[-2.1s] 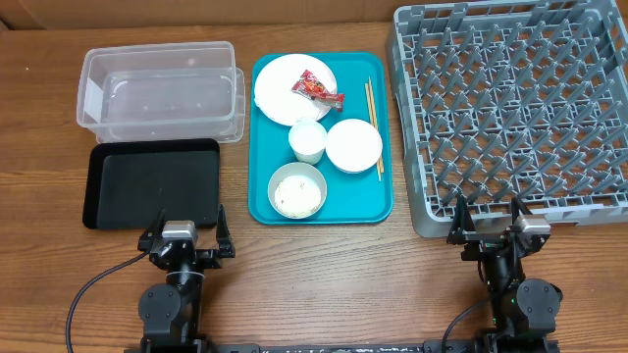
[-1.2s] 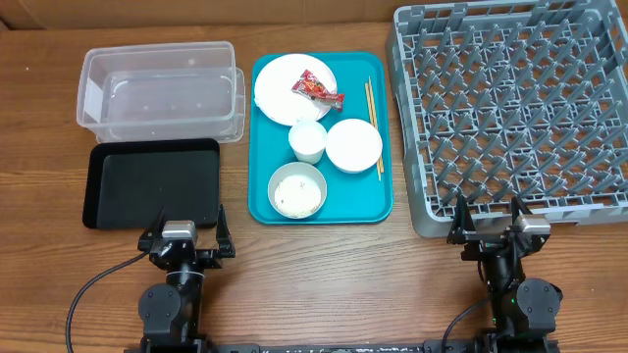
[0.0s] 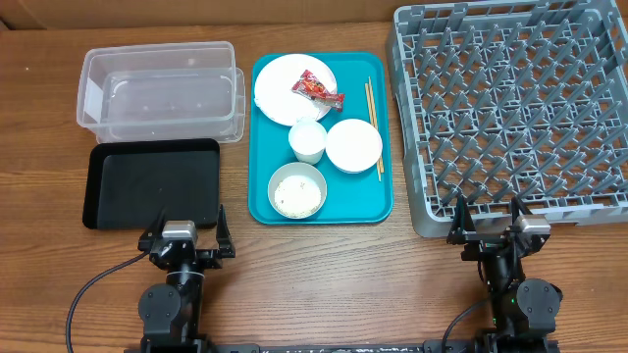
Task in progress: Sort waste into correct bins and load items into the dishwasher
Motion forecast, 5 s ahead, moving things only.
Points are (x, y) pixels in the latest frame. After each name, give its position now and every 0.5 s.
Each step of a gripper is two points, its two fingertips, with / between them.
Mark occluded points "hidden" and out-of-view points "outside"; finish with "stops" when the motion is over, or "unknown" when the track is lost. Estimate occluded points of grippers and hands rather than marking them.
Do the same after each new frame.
red snack wrapper: (317, 90) (317, 90) (317, 90) (317, 90) (317, 90) (317, 90) (317, 94) (316, 98) (315, 102) (305, 89) (289, 69)
crumpled white napkin: (289, 95) (289, 95) (289, 95) (289, 95) (289, 95) (289, 95) (290, 95) (291, 96) (291, 96) (288, 81) (275, 59)
robot's left gripper: (167, 208)/(220, 207) (179, 205)/(231, 209) (181, 201)/(234, 208) (173, 142)/(231, 151) (213, 111)/(261, 120) (273, 56)/(324, 67) (272, 76)/(317, 74) (278, 99)/(319, 96) (285, 104)/(314, 102) (297, 105)/(297, 105) (272, 56)/(272, 56)

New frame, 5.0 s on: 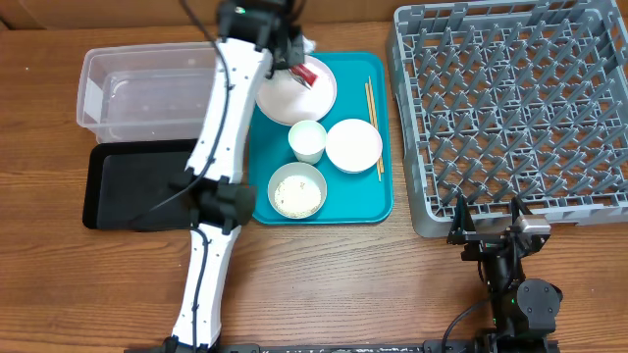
red snack wrapper: (296, 71) (211, 63) (199, 86) (202, 94) stops
crumpled white napkin: (283, 59) (191, 69) (175, 96) (176, 103) stops
robot's left gripper: (277, 57)/(277, 57) (174, 58)/(174, 58) (161, 83)/(186, 68) (176, 58)/(208, 44) (230, 32)/(275, 27) (268, 41)/(313, 41) (283, 69)/(326, 71) (282, 116)/(323, 118) (310, 155)/(347, 163) (313, 187)/(350, 199) (310, 189)/(336, 198)

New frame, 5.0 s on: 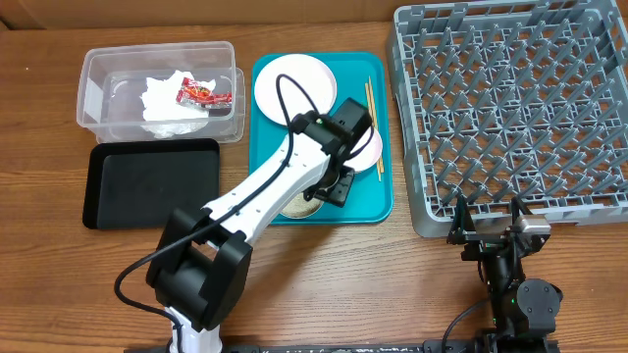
grey bowl: (297, 190) (297, 190) (297, 190) (289, 189) (255, 175) (210, 163) (189, 159) (167, 156) (165, 152) (166, 151) (182, 147)
white rice: (297, 195) (297, 195) (297, 195) (289, 194) (256, 181) (211, 174) (188, 184) (165, 193) stops
robot's left gripper: (310, 189)/(336, 198) (315, 194)/(334, 202) (316, 205)/(324, 209) (310, 210)/(311, 210) (293, 175)/(293, 175) (229, 161)/(229, 161) (192, 165)/(192, 165) (162, 151)/(162, 150) (155, 142)/(155, 142) (155, 142)/(155, 142) (166, 139)/(166, 139)

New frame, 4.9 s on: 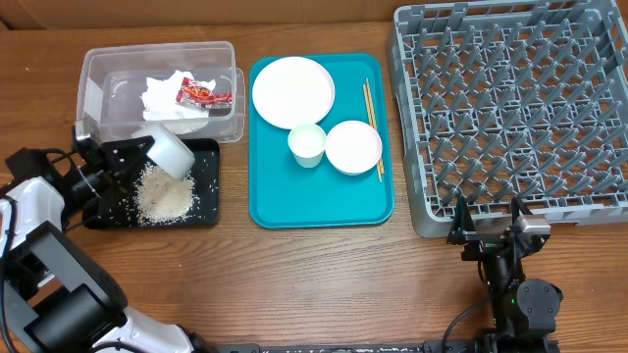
grey bowl: (167, 151) (242, 132) (268, 165) (271, 179) (276, 181) stops
robot's left gripper: (156, 140)/(156, 140) (261, 128)/(261, 128) (296, 167)/(296, 167) (287, 185)/(300, 187) (281, 168)/(311, 172) (276, 122)/(316, 127) (247, 87)/(294, 87) (200, 79)/(251, 74) (183, 76)/(238, 74) (182, 82)/(239, 79) (231, 94)/(276, 96)
robot's right gripper: (468, 197)/(520, 195) (468, 197)/(520, 195) (468, 197)/(520, 195) (468, 197)/(520, 195) (468, 197)/(520, 195) (470, 196)/(523, 195) (467, 195)/(522, 183) (436, 140)/(480, 122) (329, 154)/(358, 132) (323, 138)/(354, 126) (346, 118)/(385, 121)

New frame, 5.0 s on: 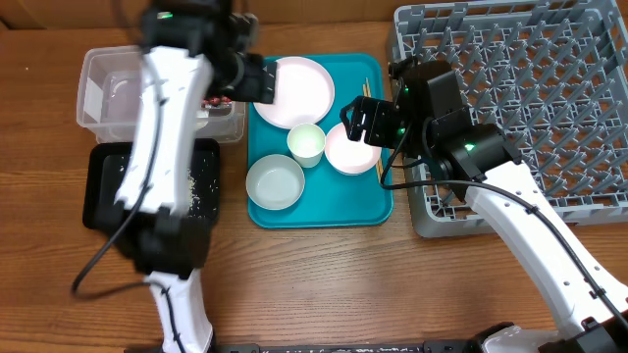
white cup: (306, 145) (306, 145) (308, 143) (310, 134) (301, 84) (313, 66) (323, 61) (325, 69) (322, 63) (331, 66) (343, 60)
robot's left gripper: (231, 94)/(276, 96) (278, 129)/(306, 133) (293, 137)/(299, 138) (294, 130)/(294, 130) (284, 79)/(284, 79) (305, 66)/(305, 66) (304, 64)/(304, 64) (313, 80)/(313, 80) (309, 70)/(309, 70) (318, 74)/(318, 74) (321, 77)/(322, 74)
robot's right gripper: (346, 118)/(385, 121) (349, 119)/(388, 123) (351, 121)/(390, 125) (346, 118)/(387, 122) (325, 91)/(357, 85) (354, 69)/(374, 53) (358, 75)/(363, 49) (352, 84)/(352, 56) (344, 86)/(344, 62) (344, 83)/(344, 60) (346, 78)/(346, 59)

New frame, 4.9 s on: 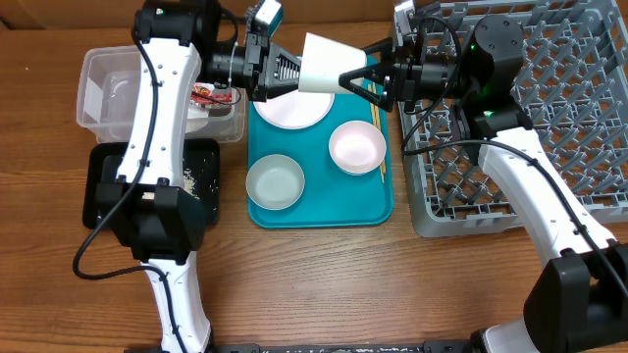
white cup: (331, 65) (391, 41) (420, 85) (449, 129) (451, 173) stops
robot's left gripper: (319, 76)/(320, 74) (304, 60)/(305, 54) (264, 75)/(278, 70) (247, 80)/(262, 76) (243, 75)/(260, 72) (232, 79)/(265, 72) (230, 77)/(265, 70) (198, 52)/(241, 47) (165, 46)/(217, 42) (118, 125)/(178, 109) (72, 116)/(140, 87)
robot's right gripper: (345, 79)/(345, 60) (409, 49)/(411, 45) (432, 98)/(448, 114) (467, 147)/(506, 162) (469, 141)/(509, 155) (467, 138)/(511, 154) (458, 128)/(509, 149) (452, 123)/(502, 143) (451, 120)/(502, 138) (412, 116)/(458, 127) (367, 148)/(389, 155)

